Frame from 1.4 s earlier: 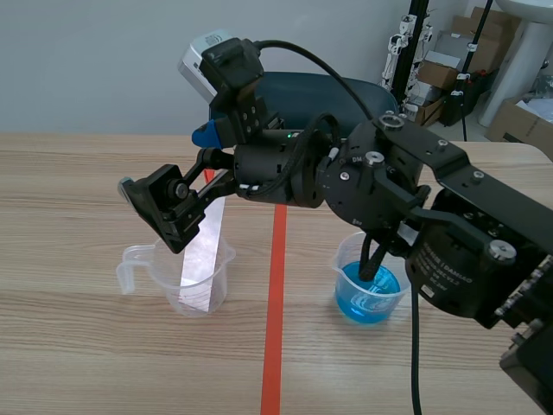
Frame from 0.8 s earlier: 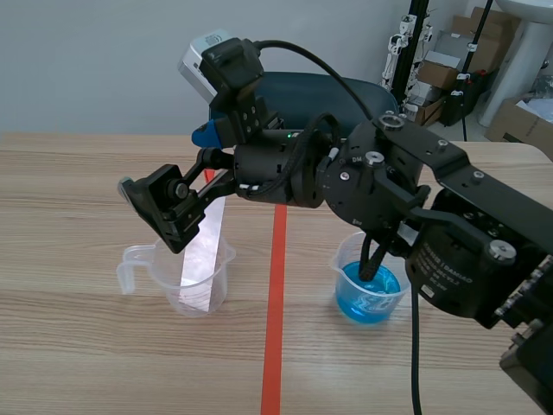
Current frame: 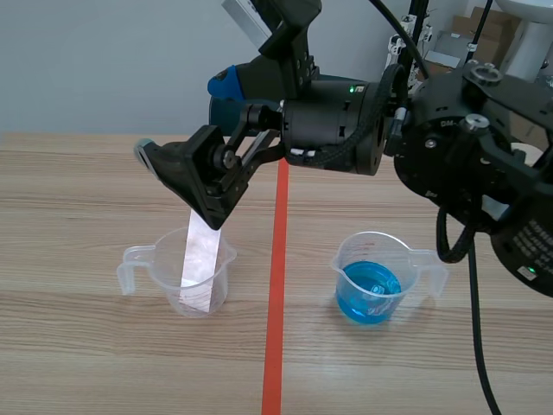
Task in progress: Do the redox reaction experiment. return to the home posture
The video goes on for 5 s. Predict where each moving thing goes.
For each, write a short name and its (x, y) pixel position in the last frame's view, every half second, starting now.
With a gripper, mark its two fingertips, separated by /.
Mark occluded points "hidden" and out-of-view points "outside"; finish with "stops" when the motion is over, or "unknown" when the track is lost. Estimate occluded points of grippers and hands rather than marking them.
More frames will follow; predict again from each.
robot's left gripper: outside outside/(6, 303) outside/(46, 260) (15, 145)/(75, 223) (73, 132)/(140, 199) (94, 127)/(168, 192) (108, 103)/(185, 169) (112, 112)/(187, 178) (112, 170)/(190, 239) stops
robot's right gripper: (153, 139)/(221, 87) (221, 119)/(279, 51) (336, 137)/(387, 70) (418, 121)/(476, 51) (449, 163)/(512, 94) (499, 202)/outside (456, 228)/(521, 150) (435, 233)/(496, 151) (443, 214)/(508, 132) (446, 209)/(513, 126) (448, 208)/(515, 125)

